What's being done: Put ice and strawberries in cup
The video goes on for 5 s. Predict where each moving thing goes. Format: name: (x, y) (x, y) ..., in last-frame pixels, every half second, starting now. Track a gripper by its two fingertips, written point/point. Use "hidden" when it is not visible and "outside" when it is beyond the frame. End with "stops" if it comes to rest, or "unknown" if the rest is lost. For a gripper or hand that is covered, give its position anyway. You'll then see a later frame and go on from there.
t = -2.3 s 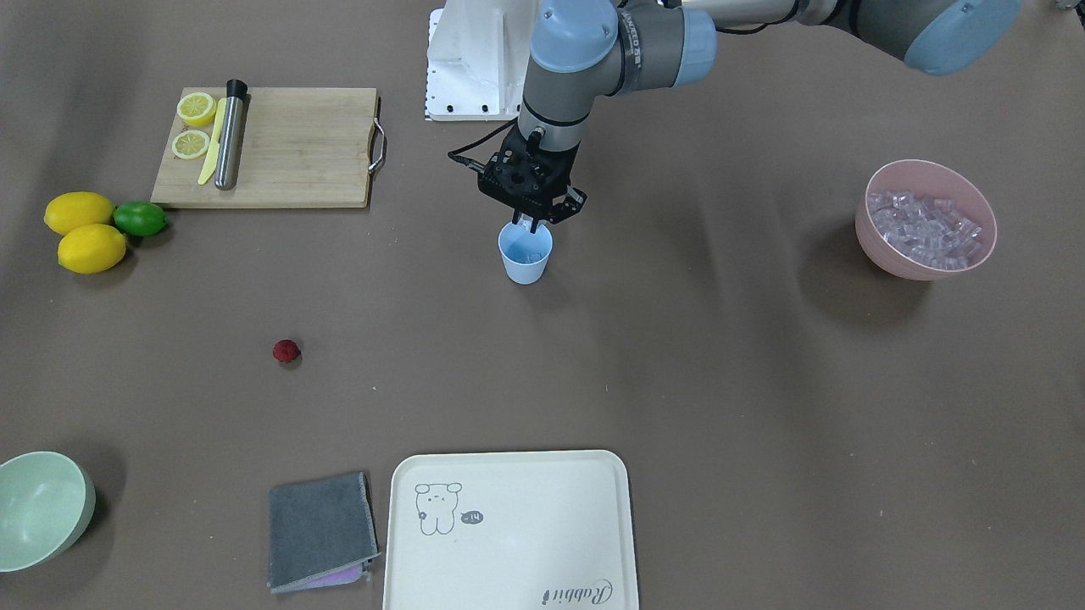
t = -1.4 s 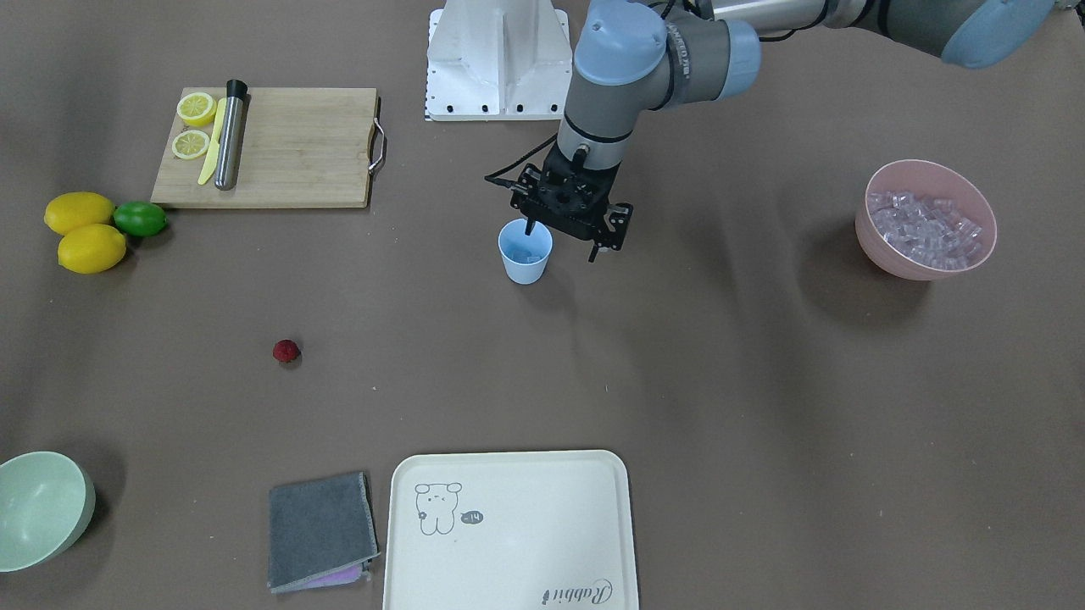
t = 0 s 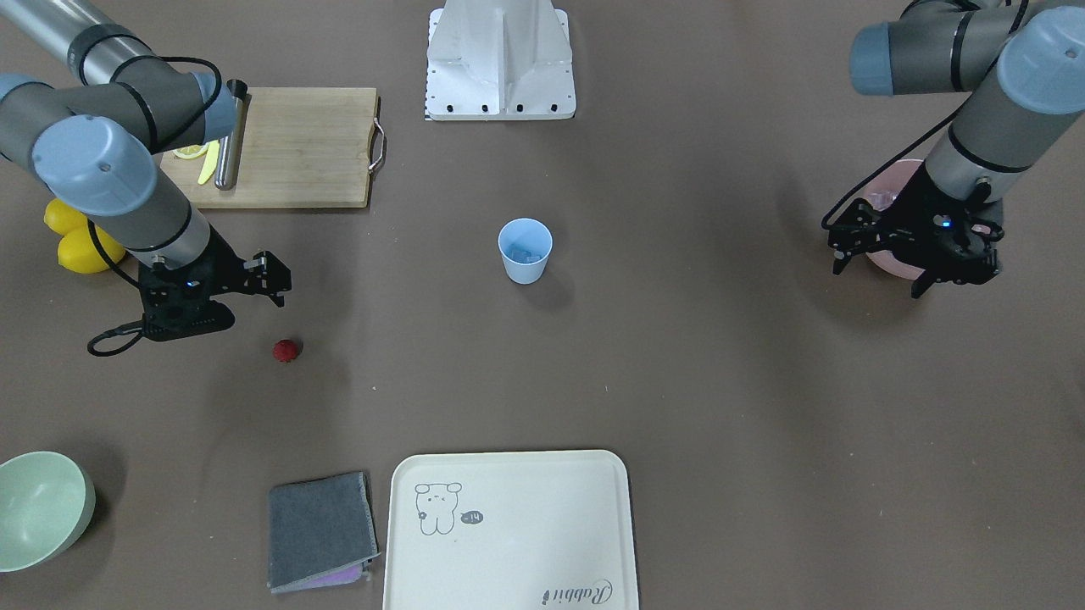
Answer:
red strawberry: (287, 351) (287, 351) (287, 351) (287, 351) (338, 326) (410, 290) (476, 254) (528, 213) (533, 225) (533, 243) (534, 251)
robot's left gripper: (908, 294)/(836, 272) (932, 285)/(859, 265) (942, 281)/(868, 262) (947, 276)/(873, 258) (947, 274)/(873, 255) (982, 281)/(906, 261) (1071, 300)/(992, 276) (1083, 299)/(1005, 276) outside/(1008, 270) stops
robot's right gripper: (274, 305)/(207, 318) (312, 337)/(251, 349) (318, 350)/(267, 361) (310, 353)/(264, 362) (298, 357)/(275, 361) (363, 334)/(340, 338) (496, 252)/(474, 254) (544, 213)/(523, 216) (550, 217)/(528, 220) (539, 237)/(517, 239) (545, 236)/(485, 240)

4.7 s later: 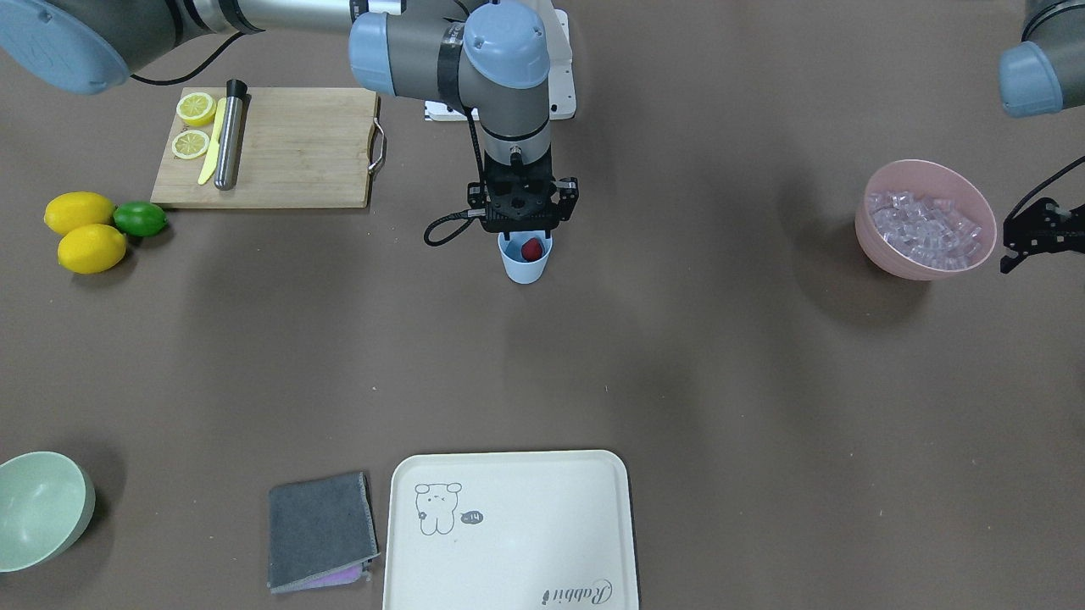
robot's left gripper: outside/(1007, 268) outside/(1033, 271) outside outside outside outside outside outside outside stops
robot's right gripper: (543, 237)/(511, 239) (517, 241)/(452, 246) (244, 285)/(159, 302) outside outside outside outside outside outside outside outside

